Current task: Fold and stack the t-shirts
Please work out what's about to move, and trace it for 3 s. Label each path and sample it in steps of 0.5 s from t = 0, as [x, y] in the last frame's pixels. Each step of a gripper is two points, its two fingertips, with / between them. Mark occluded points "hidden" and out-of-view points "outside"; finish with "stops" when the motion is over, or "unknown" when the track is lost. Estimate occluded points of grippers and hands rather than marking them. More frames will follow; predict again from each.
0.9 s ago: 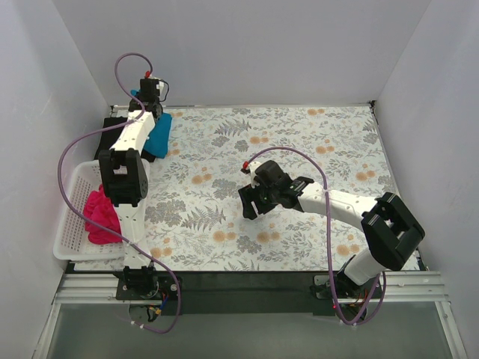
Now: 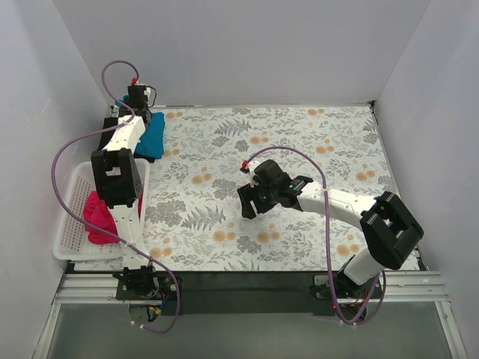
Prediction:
folded blue t-shirt: [141, 131] [138, 132] [134, 133] stops
robot's left gripper: [127, 124]/[129, 125] [121, 131]/[123, 132] [106, 130]/[116, 131] [103, 129]/[122, 123] [154, 123]/[175, 109] [91, 165]/[117, 146] [93, 191]/[118, 172]
robot's right gripper: [243, 215]/[256, 206] [242, 216]/[256, 208] [242, 216]/[256, 208] [250, 205]/[266, 197] [300, 162]/[327, 160] [357, 161]/[391, 165] [358, 174]/[392, 178]

